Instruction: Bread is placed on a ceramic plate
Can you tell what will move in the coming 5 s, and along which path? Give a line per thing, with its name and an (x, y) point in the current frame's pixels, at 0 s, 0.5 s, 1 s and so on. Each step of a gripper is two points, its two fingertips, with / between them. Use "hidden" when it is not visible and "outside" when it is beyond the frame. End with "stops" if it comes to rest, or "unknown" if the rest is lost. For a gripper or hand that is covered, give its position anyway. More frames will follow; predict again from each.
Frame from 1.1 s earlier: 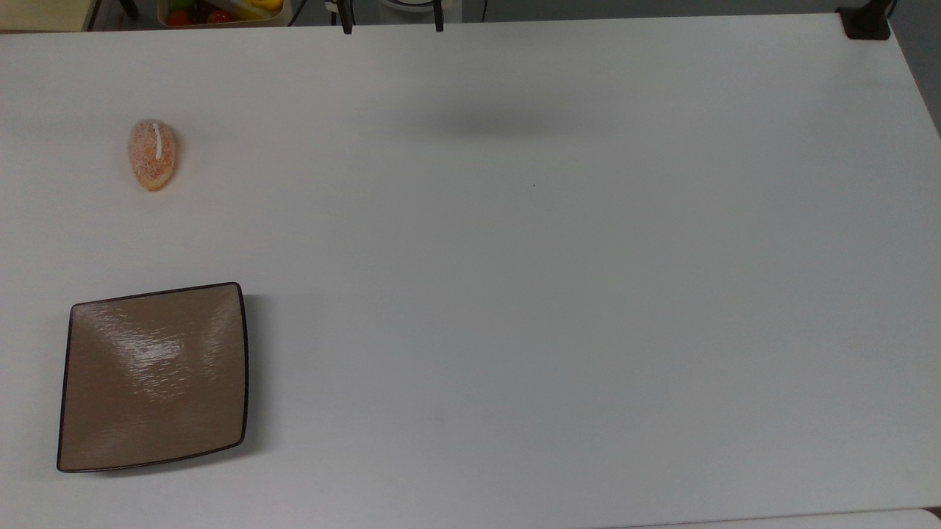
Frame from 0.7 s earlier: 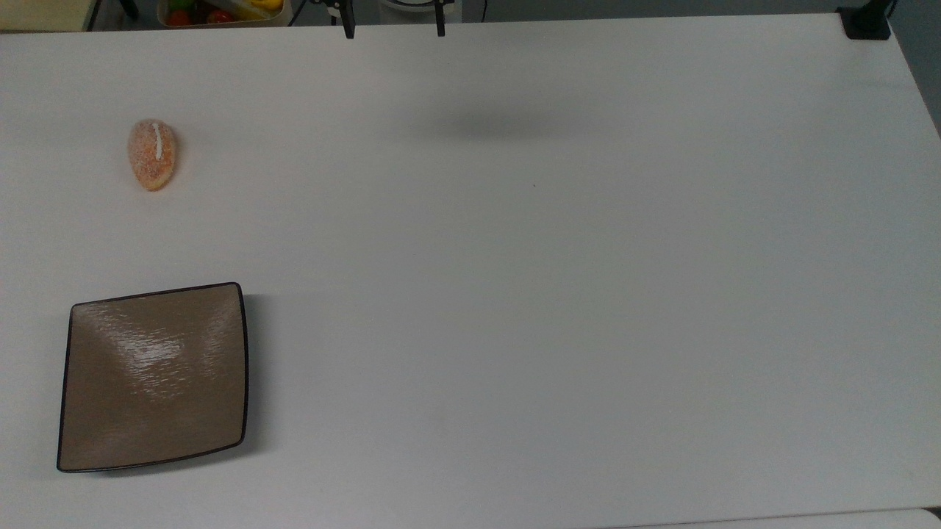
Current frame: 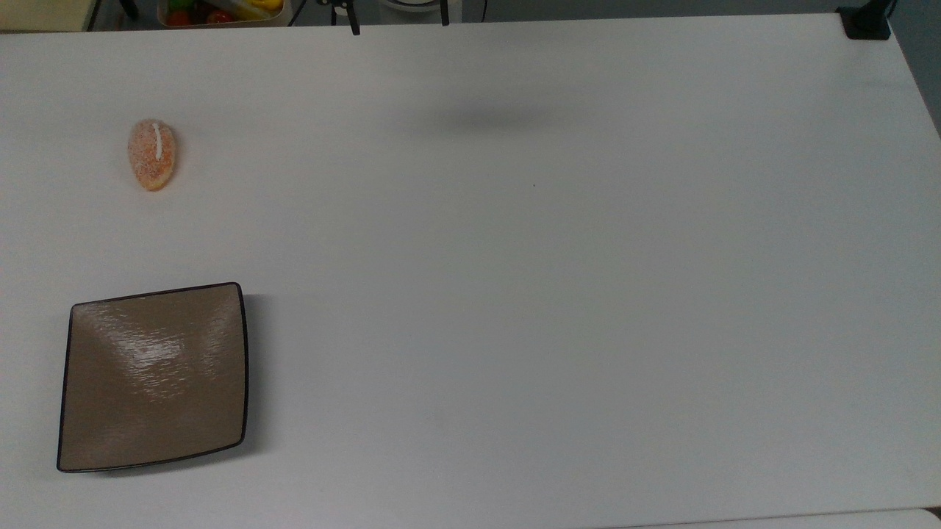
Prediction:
oval bread roll: (153, 154) (153, 154) (153, 154) (153, 154) (153, 154) (153, 154) (153, 154) (152, 154) (135, 142) (116, 146) (124, 198)
gripper: (362, 30)/(443, 22) (314, 40)/(389, 14) (203, 27)/(280, 2) (129, 57)/(207, 41) (102, 107)/(174, 95) (119, 144)/(184, 135) (119, 156)/(182, 148) (140, 158)/(170, 154) (135, 146)/(151, 144) (108, 146)/(131, 144) (123, 199)/(148, 197)

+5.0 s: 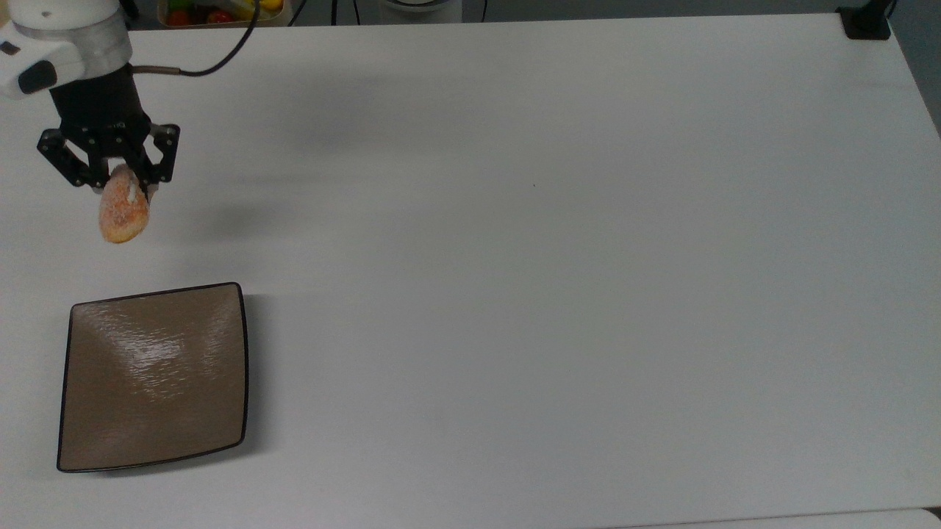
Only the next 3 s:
oval bread roll: (125, 203) (118, 312) (150, 369) (168, 383) stops
gripper: (121, 209)/(147, 208) (111, 318)/(136, 320) (145, 379)/(172, 380) (129, 376)/(197, 379) (75, 327)/(166, 337) (97, 170)/(189, 180) outside/(322, 2)

